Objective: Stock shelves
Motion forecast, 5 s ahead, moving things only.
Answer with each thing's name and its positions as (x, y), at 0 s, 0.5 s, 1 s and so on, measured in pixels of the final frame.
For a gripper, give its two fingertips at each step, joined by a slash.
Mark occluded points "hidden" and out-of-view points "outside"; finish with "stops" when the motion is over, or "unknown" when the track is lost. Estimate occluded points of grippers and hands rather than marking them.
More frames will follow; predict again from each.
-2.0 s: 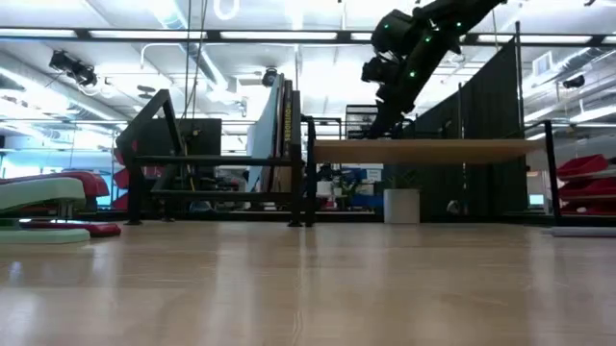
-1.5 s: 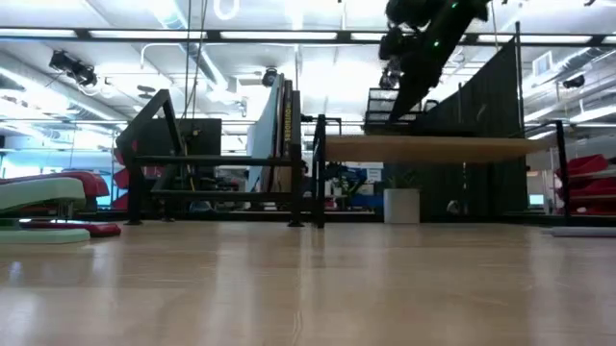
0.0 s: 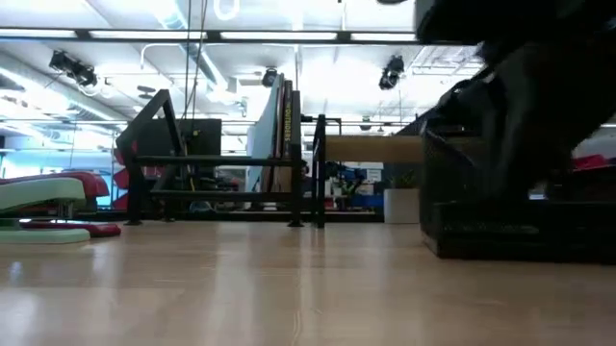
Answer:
black mesh desk organizer: (527, 188) (537, 187) (547, 185) (550, 184) (547, 184) (546, 184) (542, 184) (540, 184) (560, 182) stops
purple pen: hidden hidden hidden (530, 163) (526, 167) (525, 167) (522, 167) (519, 164) (549, 37) hidden hidden
left gripper: outside outside outside outside outside (323, 85)/(346, 63) (397, 156)/(427, 139) (422, 169)/(459, 157) (414, 178)/(450, 169) (404, 187)/(440, 179) (420, 191)/(462, 173)
right gripper: (476, 216)/(491, 213) (486, 183)/(498, 180) (495, 150)/(506, 147) (495, 129)/(505, 126) (486, 129)/(499, 127) (484, 138)/(501, 137) (475, 148)/(490, 147) (464, 144)/(477, 142) (483, 14)/(500, 13) (540, 129)/(554, 127) (559, 129)/(571, 127)

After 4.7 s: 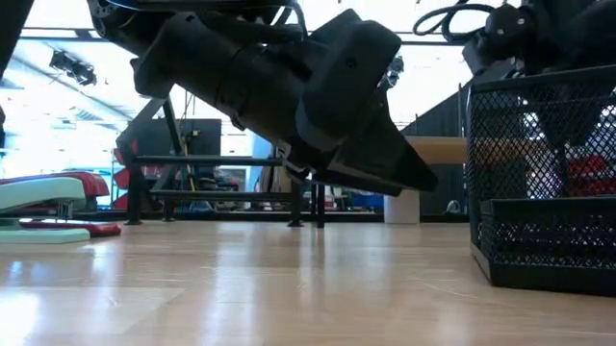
black mesh desk organizer: (560, 182) (560, 182) (581, 180) stops
wooden shelf with black legs: (441, 156) (441, 156) (441, 156) (441, 156) (443, 136) (439, 132) (436, 131) (433, 131) (430, 131) (425, 131) (424, 128)
succulent in white pot: (401, 200) (401, 200) (401, 200) (401, 200) (401, 200) (401, 200) (403, 200) (405, 199) (407, 199) (415, 198) (424, 197)
left gripper: (399, 191)/(436, 184) (433, 190)/(479, 166) (435, 131)/(477, 127) (262, 41)/(283, 47) (241, 4)/(259, 12) outside outside outside (244, 6)/(266, 14) stops
right gripper: (562, 175)/(576, 173) (556, 99)/(568, 96) (481, 60)/(488, 62) (422, 137)/(433, 136) (423, 101)/(430, 98) (379, 127)/(393, 127) (381, 145)/(397, 145) (383, 164)/(402, 164) (385, 183)/(406, 183) (396, 186)/(415, 181) (402, 192)/(422, 185)

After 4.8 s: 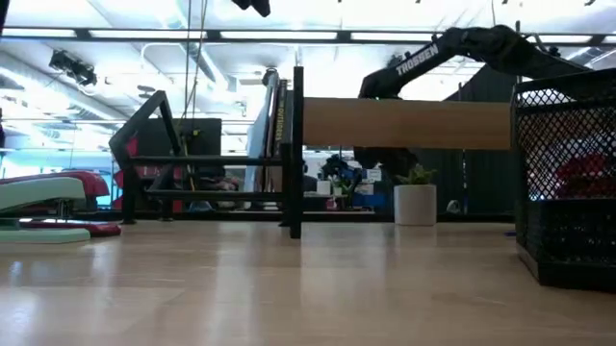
wooden shelf with black legs: (425, 131) (423, 124) (424, 120) (424, 120) (426, 138) (432, 148) (437, 158) (445, 158) stops
succulent in white pot: (415, 198) (437, 196) stops
left gripper: (244, 9)/(266, 16) (245, 9)/(268, 16) (247, 7)/(269, 15) (245, 1)/(265, 12) (246, 2)/(266, 15) (252, 15)/(264, 22) (257, 28)/(262, 29) (258, 31)/(263, 31) (260, 29)/(265, 29) (262, 28)/(267, 27) (265, 28)/(269, 27)
right gripper: (398, 185)/(417, 180) (408, 204)/(429, 194) (408, 106)/(423, 106) (446, 92)/(455, 92) (423, 136)/(441, 136) (408, 137)/(428, 140) (392, 137)/(416, 144) (412, 119)/(427, 121) (458, 102)/(466, 102) (476, 145)/(489, 147) (443, 211)/(459, 203)

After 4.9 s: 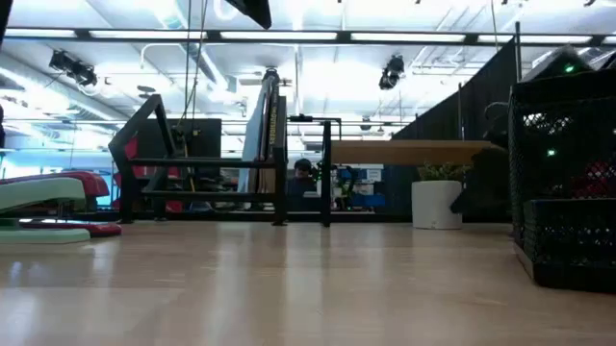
succulent in white pot: (437, 196) (425, 196) (390, 171) (311, 128) (286, 148) (309, 178) (326, 184) stops
left gripper: (265, 28)/(269, 27) (265, 28)/(269, 27) (263, 28)/(268, 26) outside outside outside (231, 29)/(258, 31) (243, 87)/(263, 93) (239, 89)/(260, 93) (233, 91)/(255, 91) (236, 117)/(259, 113)
right gripper: (450, 209)/(466, 202) (411, 210)/(430, 202) (369, 178)/(390, 175) (289, 132)/(323, 141) (266, 158)/(315, 160) (314, 134)/(349, 143) (365, 66)/(376, 94) (384, 85)/(388, 102) (385, 95)/(383, 106) (382, 88)/(383, 100) (385, 57)/(390, 65)

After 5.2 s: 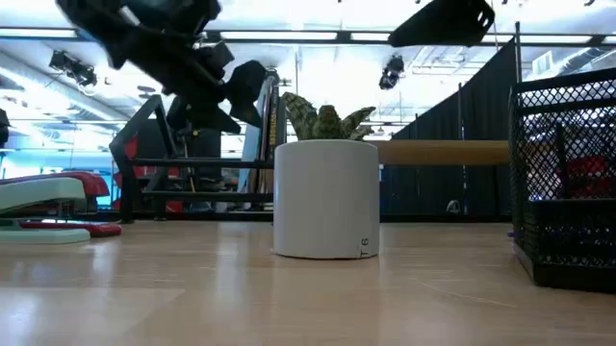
light blue notebook: (253, 136) (253, 136) (253, 136) (253, 136) (252, 136) (248, 140) (235, 159) (227, 166) (219, 174) (211, 182) (211, 182)
left gripper: (240, 132)/(262, 127) (236, 146)/(264, 149) (229, 145)/(262, 148) (239, 138)/(261, 134) (242, 146)/(261, 141) (241, 151)/(263, 142) (230, 155)/(254, 148) (231, 136)/(249, 133) (233, 118)/(244, 117) (234, 99)/(239, 102) (219, 138)/(223, 139)
right gripper: (388, 39)/(394, 45) (387, 33)/(393, 39) (387, 32)/(393, 38) (387, 32)/(393, 38) (387, 32)/(393, 38) (387, 32)/(393, 38) (388, 31)/(394, 38) (388, 31)/(394, 38) (389, 31)/(394, 38) (389, 31)/(395, 38) (374, 47)/(378, 54)

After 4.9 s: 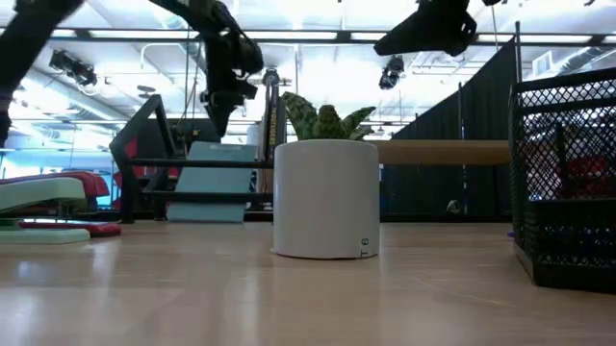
succulent in white pot: (326, 184) (326, 184) (326, 184) (326, 184) (326, 184) (326, 184) (326, 184) (329, 183) (404, 180) (452, 179) (452, 179)
light blue notebook: (211, 182) (211, 182) (211, 183) (215, 175) (218, 168) (227, 148) (233, 110) (214, 110) (289, 152) (349, 175) (351, 181)
left gripper: (218, 136)/(222, 136) (220, 146)/(224, 147) (212, 153)/(216, 153) (212, 136)/(216, 136) (212, 119)/(216, 119) (220, 99)/(224, 98) (231, 50)/(235, 49) outside (129, 59)/(139, 55) (172, 80)/(181, 75) (244, 116)/(252, 110)
right gripper: (373, 47)/(378, 54) (374, 49)/(379, 56) (374, 49)/(379, 56) (374, 49)/(379, 56) (374, 49)/(379, 56) (375, 48)/(380, 55) (376, 46)/(381, 54) (378, 42)/(383, 49) (380, 38)/(386, 46) (392, 29)/(397, 37) (411, 16)/(416, 23)

